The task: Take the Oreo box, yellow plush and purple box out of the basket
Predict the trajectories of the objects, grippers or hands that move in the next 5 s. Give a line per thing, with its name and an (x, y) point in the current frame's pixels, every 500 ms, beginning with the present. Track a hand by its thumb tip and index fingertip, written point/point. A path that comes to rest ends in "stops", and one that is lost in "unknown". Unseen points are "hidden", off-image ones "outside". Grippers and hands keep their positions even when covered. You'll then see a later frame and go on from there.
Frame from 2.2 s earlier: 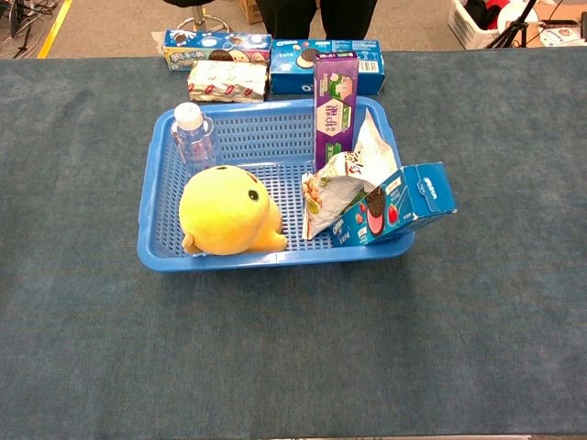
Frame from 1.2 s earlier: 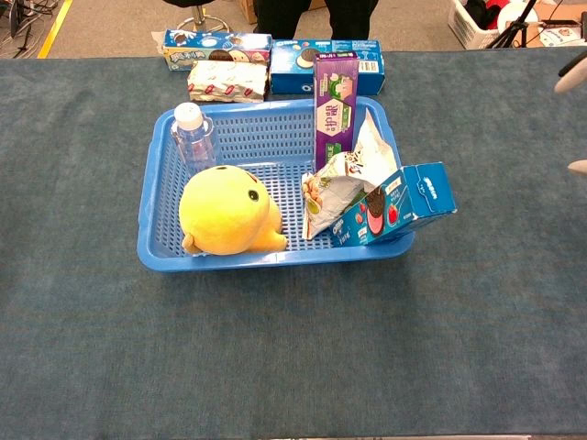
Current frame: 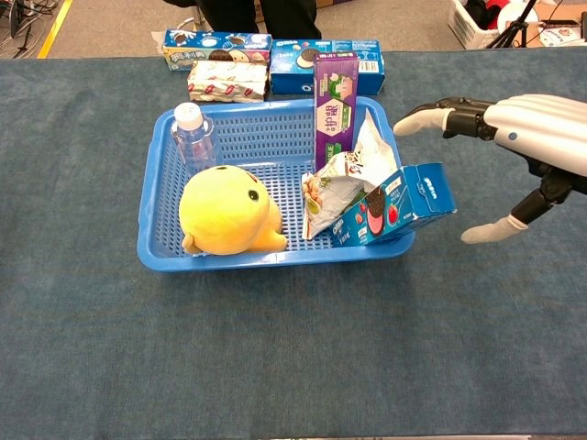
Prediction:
blue strawberry Oreo box: (394, 207) (394, 207) (394, 207) (394, 207) (394, 175) (394, 134) (463, 73) (521, 141) (541, 220) (550, 240) (541, 255)
white peanut snack bag: (350, 178) (350, 178) (350, 178) (350, 178) (339, 171) (324, 161) (349, 163) stops
right robot hand: (464, 237)/(396, 130) (444, 242)/(383, 137) (437, 238)/(391, 159) (420, 236)/(386, 169) (417, 201)/(394, 132) (418, 157)/(407, 84) (477, 97)/(455, 20) (537, 163)/(514, 95) (562, 232)/(538, 171) (577, 251)/(554, 192) (585, 261)/(559, 196)

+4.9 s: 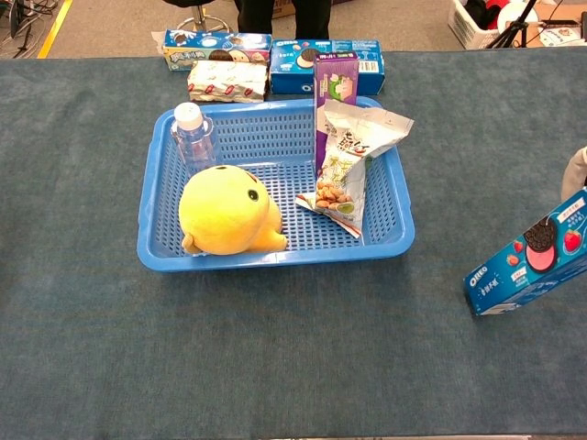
blue strawberry Oreo box: (539, 253) (549, 263) (549, 266) (551, 280) stops
left robot hand: outside outside outside outside (25, 189)/(43, 76) (62, 236)/(96, 110) (131, 243)/(169, 103) (198, 253)/(243, 133) (213, 261)/(261, 161) (223, 258)/(261, 184) (227, 252)/(253, 189)
right robot hand: (585, 261)/(565, 202) (585, 258)/(537, 173) (577, 223)/(519, 100) (573, 164)/(534, 30) (561, 136)/(539, 16) (523, 98)/(514, 0) (531, 97)/(523, 0) (558, 98)/(550, 0) (570, 105)/(562, 0) (575, 112)/(568, 0) (578, 114)/(572, 0)

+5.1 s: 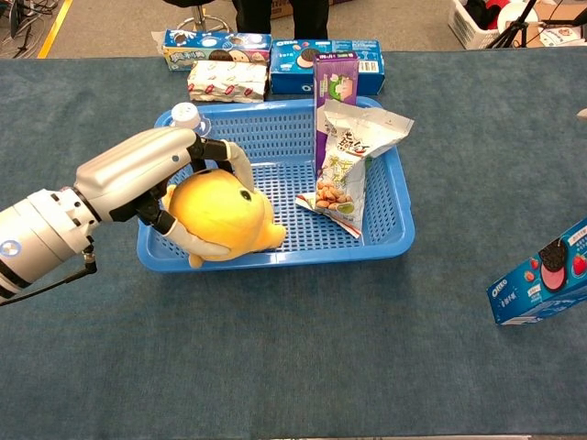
yellow plush toy: (222, 217) (181, 183) (104, 161) (43, 161) (17, 187) (29, 200) (36, 199) (57, 230) (66, 265) (66, 272) (66, 272)
left robot hand: (227, 250)/(251, 189) (194, 222)/(215, 151) (131, 197)/(142, 129) (75, 188)/(76, 127) (43, 206)/(47, 142) (38, 224)/(54, 133) (31, 209)/(47, 107) (29, 179)/(37, 69) (44, 169)/(48, 74) (41, 179)/(45, 93) (38, 189)/(42, 105)
right robot hand: (579, 115)/(573, 0) outside outside (583, 118)/(576, 0) (577, 118)/(569, 2) (570, 118)/(561, 3) (572, 119)/(564, 4) (569, 124)/(564, 10) (532, 112)/(522, 2) (457, 89)/(447, 0) (403, 78)/(395, 0)

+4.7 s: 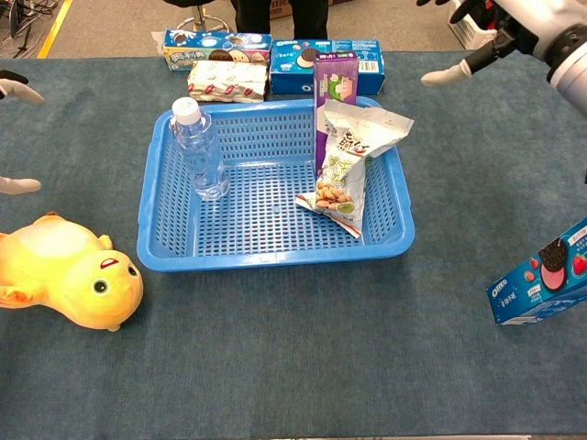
purple toothpaste box: (335, 115) (335, 115) (335, 115) (335, 115) (335, 115) (338, 114) (338, 78) (362, 41) (431, 44) (502, 91) (523, 138)
left robot hand: (38, 185)/(41, 101) (39, 192)/(43, 108) (39, 195)/(45, 113) (40, 202)/(45, 121) (34, 203)/(36, 122) (34, 204)/(37, 124) (36, 204)/(39, 122) (40, 205)/(45, 124) (47, 208)/(53, 129) (53, 212)/(61, 133) (56, 214)/(63, 137)
right robot hand: (425, 79)/(415, 0) (389, 78)/(382, 0) (371, 89)/(363, 21) (355, 88)/(350, 34) (324, 93)/(317, 49) (323, 92)/(327, 53) (323, 56)/(330, 15) (347, 17)/(356, 0) (410, 32)/(416, 2) (478, 93)/(482, 35) (503, 145)/(509, 87)

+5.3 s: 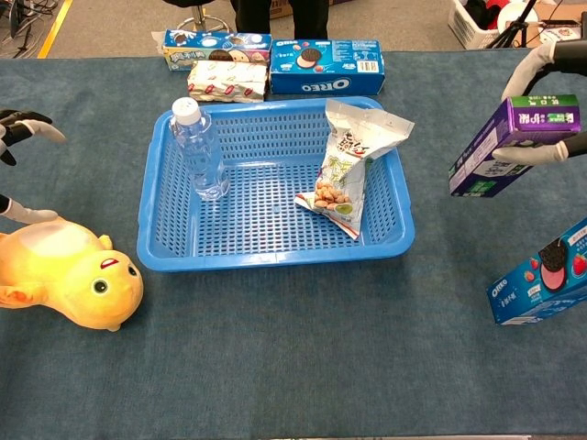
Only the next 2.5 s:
purple toothpaste box: (512, 143) (443, 185) (451, 187) stops
left robot hand: (55, 215)/(63, 139) (57, 216)/(65, 140) (52, 211)/(59, 134) (26, 185)/(24, 114) outside outside
right robot hand: (495, 154)/(504, 97) (500, 148)/(495, 69) (517, 145)/(514, 63) (563, 163)/(555, 86) outside outside

